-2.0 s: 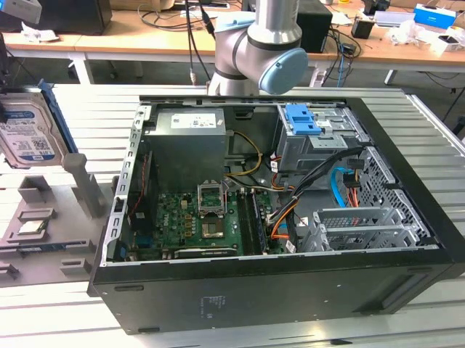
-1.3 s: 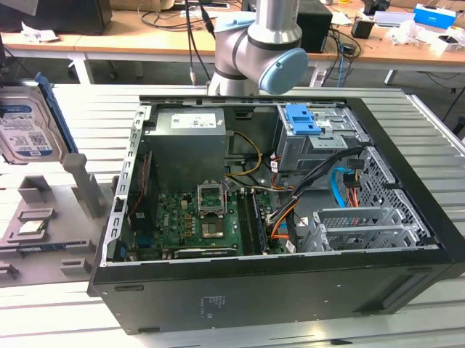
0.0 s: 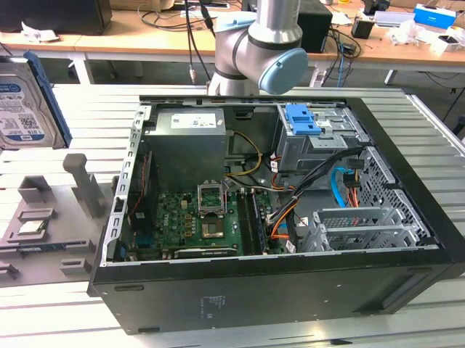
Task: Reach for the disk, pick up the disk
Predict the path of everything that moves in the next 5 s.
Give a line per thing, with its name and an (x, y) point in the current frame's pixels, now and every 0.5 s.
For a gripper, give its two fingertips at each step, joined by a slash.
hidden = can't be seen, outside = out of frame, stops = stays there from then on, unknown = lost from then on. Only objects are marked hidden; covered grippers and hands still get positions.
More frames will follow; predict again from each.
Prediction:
hard disk in blue caddy: (19, 103) (15, 94) (11, 86) (9, 78) (6, 72) (4, 65) (3, 55) (1, 46) (0, 39) (0, 32) (0, 25)

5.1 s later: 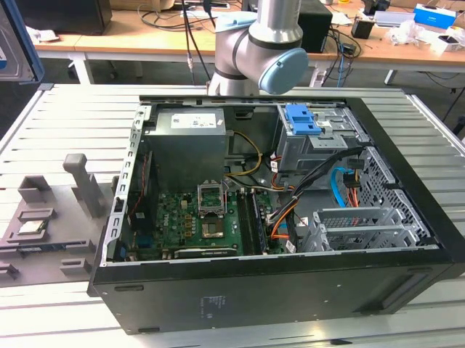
hard disk in blue caddy: (0, 23) (0, 23) (0, 23) (1, 23) (3, 22) (7, 22) (10, 22) (19, 22) (30, 22) (42, 22) (56, 22)

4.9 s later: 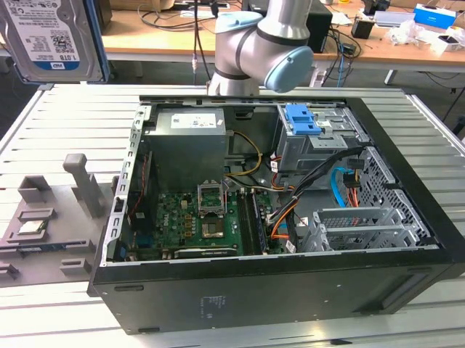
hard disk in blue caddy: (52, 22) (69, 22) (83, 22) (94, 22) (106, 22) (120, 23) (138, 23) (151, 26) (162, 30) (173, 34) (184, 38)
robot gripper: outside outside outside (60, 1)/(67, 0) (74, 1)/(80, 0) (91, 2)/(96, 0) (111, 3)/(115, 0) (125, 6)/(129, 3) (138, 11)/(142, 6) (151, 15)/(154, 10) (164, 20)/(167, 13)

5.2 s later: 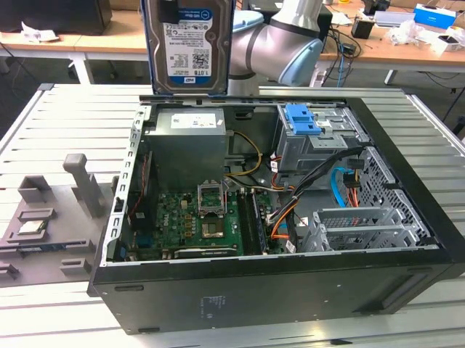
hard disk in blue caddy: (189, 39) (196, 42) (203, 44) (211, 46) (221, 46) (230, 46) (239, 47) (246, 47) (248, 50) (249, 53) (251, 56)
robot gripper: (169, 22)/(171, 15) (178, 25)/(180, 18) (185, 27)/(187, 20) (193, 30)/(195, 22) (205, 30)/(206, 23) (215, 31)/(215, 24) (224, 31)/(224, 24) (232, 32)/(232, 25) (233, 35)/(233, 28) (234, 38)/(234, 30) (235, 41)/(234, 33)

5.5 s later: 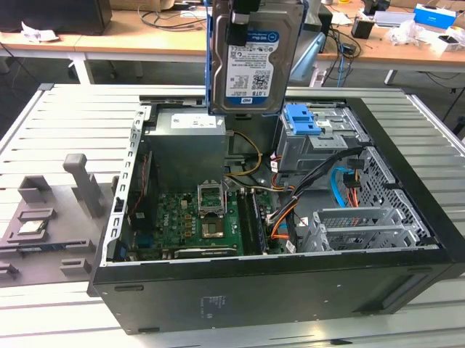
hard disk in blue caddy: (252, 59) (254, 64) (256, 68) (257, 73) (259, 77) (261, 82) (262, 85) (264, 89) (265, 94) (267, 99) (269, 104)
robot gripper: (236, 44)/(235, 36) (238, 49)/(237, 41) (239, 53)/(238, 45) (241, 58)/(239, 49) (242, 63)/(241, 54) (244, 67)/(242, 58) (245, 71)/(244, 62) (246, 75)/(245, 66) (248, 81)/(246, 71) (249, 86)/(247, 76) (250, 91)/(248, 80)

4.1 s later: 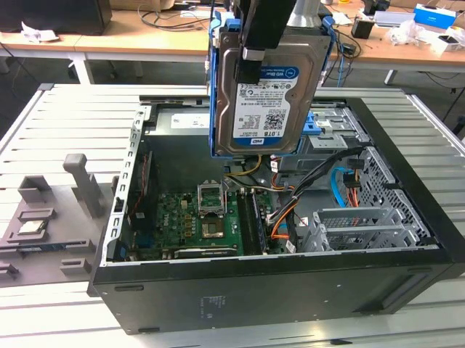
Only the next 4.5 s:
hard disk in blue caddy: (266, 95) (268, 100) (269, 105) (271, 110) (272, 115) (274, 119) (276, 125) (278, 130) (280, 135) (282, 141)
robot gripper: (248, 82)/(246, 72) (249, 87)/(248, 77) (250, 92)/(248, 81) (251, 97)/(249, 86) (253, 102)/(250, 91) (254, 106)/(252, 95) (256, 112)/(253, 100) (257, 118)/(255, 105) (259, 123)/(256, 111) (260, 129)/(257, 116)

